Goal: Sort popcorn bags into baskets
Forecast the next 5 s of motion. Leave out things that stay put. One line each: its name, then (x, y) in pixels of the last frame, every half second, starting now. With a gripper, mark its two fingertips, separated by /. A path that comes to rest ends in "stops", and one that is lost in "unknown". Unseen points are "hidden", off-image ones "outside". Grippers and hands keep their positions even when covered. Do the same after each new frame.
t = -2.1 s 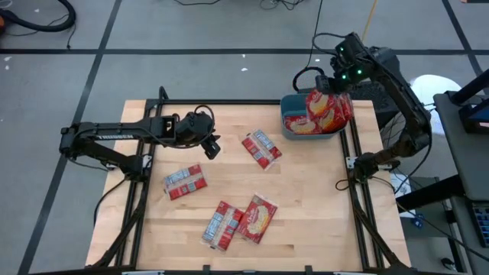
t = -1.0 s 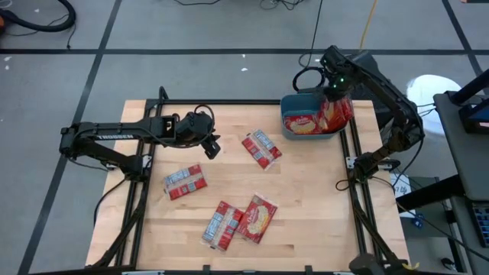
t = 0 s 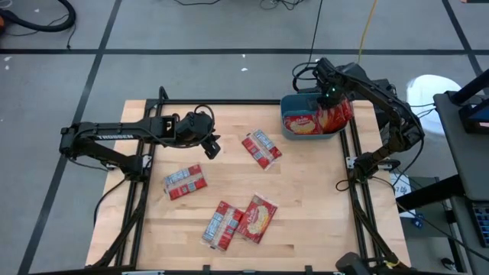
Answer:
robot's left gripper: (215, 130)/(220, 136) (215, 130)/(220, 136) (215, 130)/(220, 136) (215, 130)/(220, 136) (215, 130)/(220, 136) (215, 131)/(220, 137) (204, 150)/(209, 155) (193, 175)/(198, 180) (176, 196)/(181, 202) (163, 196)/(173, 204) (168, 196)/(173, 200)
robot's right gripper: (325, 108)/(326, 108) (324, 110)/(326, 109) (324, 109)/(326, 108) (324, 108)/(331, 105) (326, 98)/(336, 97) (308, 110)/(317, 108) (291, 128)/(299, 127) (277, 142)/(284, 139) stops

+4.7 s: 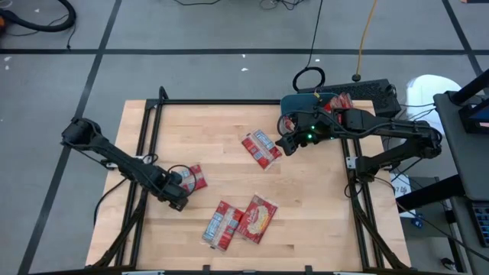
red popcorn bag: (186, 181) (189, 180) (193, 178) (199, 177) (203, 176) (204, 177) (205, 179) (208, 180) (213, 174) (219, 166) (227, 178)
robot's left gripper: (166, 197)/(176, 204) (171, 196)/(172, 197) (181, 196)/(181, 196) (189, 195)/(189, 195) (199, 194)/(199, 194) (200, 195)/(200, 195) (207, 197)/(207, 197) (214, 198)/(214, 199) (213, 181)/(216, 185) (196, 144)/(200, 150) (203, 142)/(206, 150)
robot's right gripper: (276, 143)/(282, 139) (276, 143)/(282, 138) (271, 134)/(277, 130) (267, 142)/(273, 136) (238, 175)/(238, 164) (219, 185)/(216, 174) (216, 189)/(212, 177) (214, 183)/(213, 180) (216, 177)/(216, 176) (224, 168)/(224, 167) (231, 177)/(231, 177)

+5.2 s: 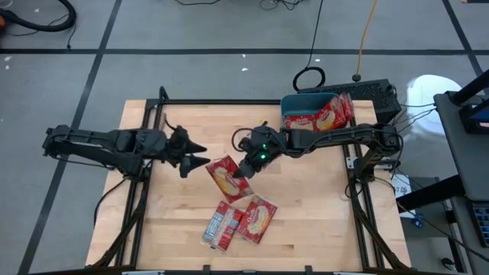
red popcorn bag: (229, 179) (234, 184) (236, 185) (236, 170) (235, 146) (233, 133) (231, 120) (230, 112) (235, 110) (260, 103) (288, 93)
robot's left gripper: (207, 149)/(211, 159) (226, 171)/(226, 181) (233, 180)/(233, 181) (233, 167)/(233, 168) (225, 130)/(225, 130) (218, 106)/(218, 106) (221, 107)/(221, 108) (221, 107)/(221, 108) (218, 108)/(218, 113) (202, 117)/(207, 122) (205, 126)/(211, 130)
robot's right gripper: (233, 177)/(233, 177) (235, 182)/(235, 182) (237, 184)/(238, 183) (247, 168)/(250, 163) (259, 118)/(264, 114) (253, 113)/(257, 108) (242, 116)/(246, 110) (243, 116)/(244, 115) (246, 114)/(247, 114) (273, 106)/(273, 106) (298, 90)/(298, 90)

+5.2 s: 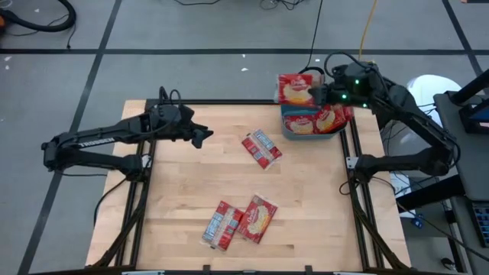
red popcorn bag: (299, 89) (308, 96) (314, 105) (318, 114) (317, 116) (316, 119) (317, 121) (323, 119) (326, 117) stops
robot's left gripper: (208, 128)/(213, 132) (209, 128)/(214, 133) (209, 128)/(214, 133) (208, 128)/(214, 133) (208, 128)/(214, 133) (208, 128)/(214, 133) (208, 128)/(214, 133) (208, 128)/(214, 133) (204, 132)/(210, 137) (205, 158)/(209, 163) (199, 197)/(202, 204)
robot's right gripper: (308, 90)/(309, 90) (317, 95)/(317, 95) (318, 103)/(319, 103) (324, 110)/(324, 109) (321, 112)/(322, 112) (324, 117)/(325, 117) (322, 115)/(326, 115) (321, 112)/(331, 111) (312, 108)/(321, 108) (287, 144)/(295, 141) (286, 158)/(292, 152)

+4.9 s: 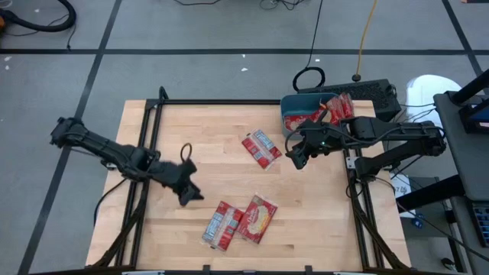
red popcorn bag: (222, 226) (222, 226) (222, 226) (222, 226) (221, 226) (223, 226) (228, 226) (231, 227) (230, 229) (232, 226) (236, 223)
red popcorn bag: (257, 218) (257, 218) (257, 218) (257, 218) (257, 218) (257, 219) (261, 221) (265, 223) (266, 224) stops
robot's left gripper: (201, 190)/(204, 197) (193, 215)/(202, 224) (203, 232)/(210, 237) (203, 237)/(211, 241) (200, 238)/(206, 240) (203, 232)/(211, 238) (213, 226)/(213, 227) (213, 226)/(213, 226) (212, 232)/(212, 232) (216, 225)/(216, 225) (220, 219)/(220, 219)
robot's right gripper: (286, 155)/(292, 149) (290, 175)/(293, 166) (294, 185)/(295, 175) (297, 187)/(297, 176) (295, 190)/(294, 180) (281, 197)/(281, 188) (272, 168)/(276, 159) (271, 174)/(273, 163) (281, 208)/(285, 195) (275, 212)/(278, 199) (261, 210)/(265, 200)

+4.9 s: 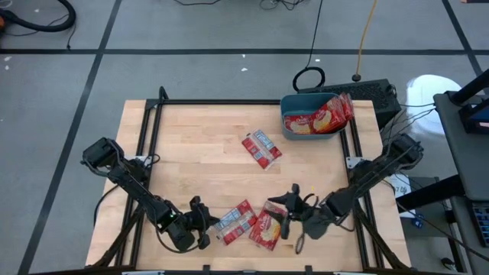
red popcorn bag: (235, 223) (236, 223) (236, 223) (237, 223) (238, 224) (236, 219) (241, 205) (249, 204) (255, 207) (261, 211) (261, 218)
robot's left gripper: (219, 220)/(219, 220) (221, 221)/(221, 221) (221, 221)/(221, 221) (223, 218)/(223, 218) (224, 215)/(224, 215) (224, 207)/(225, 215) (211, 190)/(214, 200) (209, 191)/(212, 200) (210, 197)/(212, 206) (211, 196)/(213, 205) (227, 209)/(228, 225)
robot's right gripper: (265, 209)/(268, 198) (250, 214)/(253, 201) (241, 213)/(242, 200) (241, 215)/(241, 207) (241, 213)/(241, 211) (240, 211)/(240, 210) (245, 198)/(245, 198) (256, 197)/(256, 197) (260, 204)/(260, 203) (268, 212)/(268, 212) (269, 219)/(269, 219)

